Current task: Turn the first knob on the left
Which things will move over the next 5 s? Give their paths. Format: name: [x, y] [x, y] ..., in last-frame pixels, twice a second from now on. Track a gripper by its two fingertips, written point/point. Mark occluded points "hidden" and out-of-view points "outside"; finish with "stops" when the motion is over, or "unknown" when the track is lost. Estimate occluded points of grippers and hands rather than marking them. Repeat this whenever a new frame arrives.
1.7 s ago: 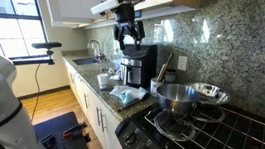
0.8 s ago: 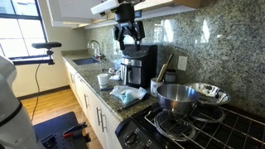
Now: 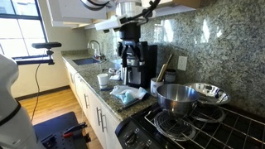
gripper: [141, 71]/[126, 67] [136, 91]/[123, 84] [134, 95]/[121, 87] [131, 102]/[119, 93] [128, 119]/[118, 107] [123, 135]/[116, 120] [124, 142]/[117, 126] [127, 144]/[119, 128] [130, 143]/[119, 128] [130, 143]/[118, 129] [132, 141]/[120, 127]

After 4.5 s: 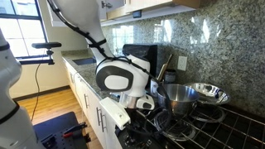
gripper: [130, 143]/[118, 129] [133, 141]/[120, 127] [134, 139]/[122, 126] [132, 139]/[124, 130] [131, 138]/[128, 134] stops

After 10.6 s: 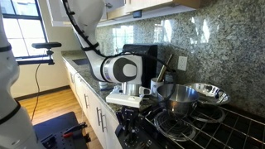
gripper: [131, 136]/[127, 135] [131, 136]/[127, 135] [131, 137]/[127, 134] [131, 137]/[127, 134] [131, 137]/[127, 134] [131, 137]/[127, 134] [132, 144]/[122, 137] [134, 145]/[121, 134] [137, 142]/[123, 131] [140, 132]/[126, 122] [141, 123]/[127, 114]

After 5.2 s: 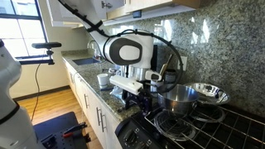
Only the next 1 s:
gripper: [142, 118]/[128, 109] [147, 102]/[132, 96] [148, 86]/[133, 81]

